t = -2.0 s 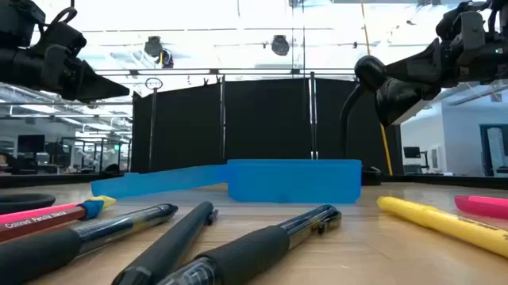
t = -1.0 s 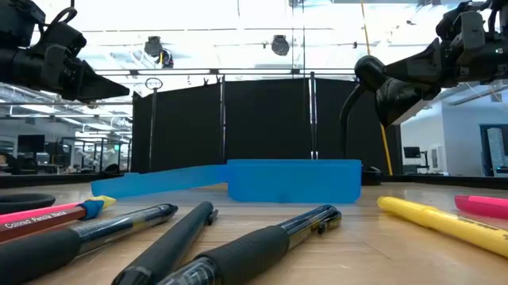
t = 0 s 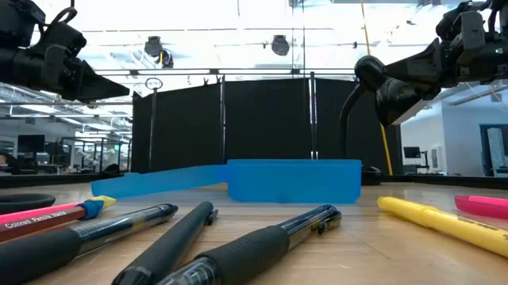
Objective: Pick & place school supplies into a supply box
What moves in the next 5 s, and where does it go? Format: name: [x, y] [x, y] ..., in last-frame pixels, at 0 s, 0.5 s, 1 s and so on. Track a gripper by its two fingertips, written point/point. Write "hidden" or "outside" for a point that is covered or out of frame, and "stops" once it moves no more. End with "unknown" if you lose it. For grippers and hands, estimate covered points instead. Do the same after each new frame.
robot's left gripper: [130, 92]/[129, 91] [130, 88]/[130, 88] [132, 76]/[132, 75] [144, 29]/[144, 28] [109, 30]/[111, 29] [30, 57]/[40, 55] [15, 115]/[33, 114] [23, 122]/[40, 120] outside/[11, 163] outside outside

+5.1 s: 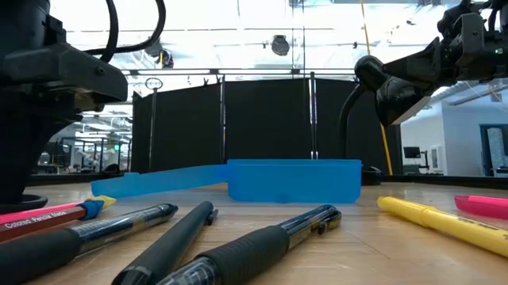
black-handled scissors: [17, 203] [14, 201] [22, 163] [68, 102] [156, 86] [243, 71] [259, 92] [274, 120] [279, 146] [275, 156] [275, 161]
robot's left gripper: outside outside [3, 178]/[18, 178] [78, 77]/[92, 71] [166, 69]/[177, 64] [246, 84]/[255, 77] [269, 93]/[279, 88] [285, 129]/[295, 126] [277, 154]/[286, 152] [268, 165]/[277, 163] [267, 170]/[276, 168]

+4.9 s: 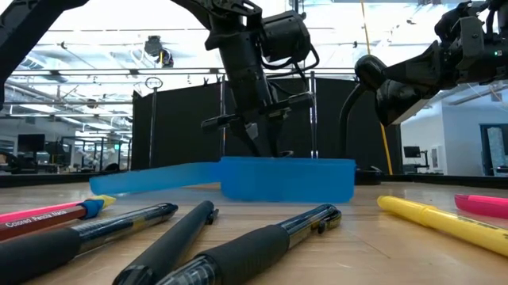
robot's left gripper: [267, 170]/[276, 168] [265, 181]/[274, 180] [269, 194]/[279, 193] [273, 171]/[303, 166] [258, 19]/[268, 13] outside [180, 10]/[179, 10] [143, 49]/[143, 49] [135, 97]/[135, 97] [135, 100]/[134, 100] [142, 109]/[141, 109]
robot's right gripper: [387, 88]/[387, 88] [387, 87]/[387, 87] [387, 87]/[387, 87] [387, 87]/[387, 87] [387, 87]/[387, 87] [387, 86]/[387, 86] [387, 85]/[387, 85] [387, 81]/[387, 81] [387, 77]/[387, 77] [382, 54]/[382, 54] outside

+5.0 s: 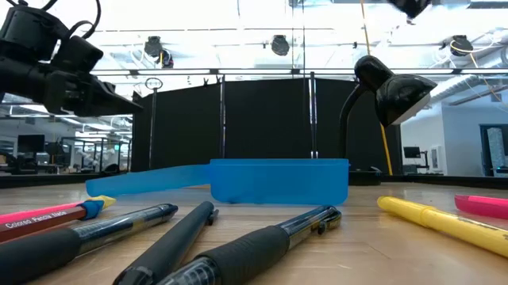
pink highlighter: [491, 207] [491, 207] [491, 207] [491, 207] [489, 207] [485, 210] [483, 211] [473, 198] [430, 157] [354, 84] [281, 77]
robot's left gripper: [142, 109]/[141, 109] [141, 101]/[140, 101] [143, 92]/[142, 92] [141, 99]/[141, 99] stops
robot's right gripper: outside outside outside outside outside outside outside outside [503, 169]/[504, 171] [344, 76]/[346, 78] [274, 82]/[275, 83]

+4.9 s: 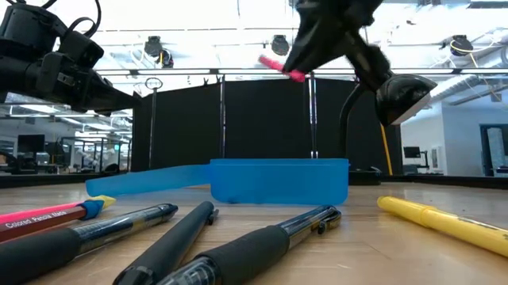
pink highlighter: [282, 68] [280, 114] [277, 150] [274, 165] hidden [271, 185] stops
robot's left gripper: [141, 103]/[140, 102] [142, 103]/[140, 102] [143, 99]/[141, 99] [143, 100]/[141, 99] [143, 100]/[141, 99] [143, 100]/[141, 99] [142, 102]/[141, 101] [147, 104]/[146, 104] [147, 101]/[147, 101] [147, 100]/[147, 99] [143, 115]/[144, 114]
robot's right gripper: [283, 73]/[285, 75] [281, 132]/[282, 134] [270, 162]/[272, 164] [275, 178]/[276, 179] [269, 172]/[276, 180] [252, 136]/[259, 148] [262, 39]/[265, 50] [330, 54]/[330, 54] [351, 68]/[351, 68] [375, 69]/[375, 69] [376, 58]/[376, 58]

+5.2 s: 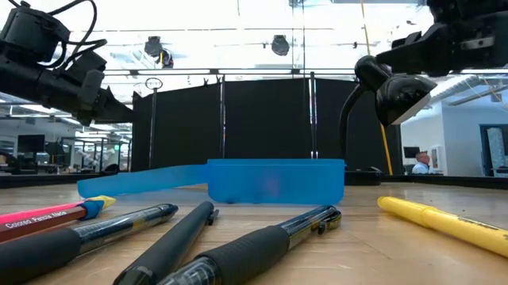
robot's left gripper: [142, 119]/[142, 119] [142, 119]/[142, 119] [146, 102]/[146, 100] [132, 90]/[134, 89] [86, 178]/[92, 176] [72, 172]/[99, 159] [81, 194]/[109, 183] [63, 230]/[91, 227] [77, 224]/[97, 222] [76, 208]/[96, 207] [48, 212]/[72, 206]
robot's right gripper: [379, 52]/[379, 52] [379, 69]/[379, 69] [377, 79]/[377, 79] [378, 81]/[378, 81] stops

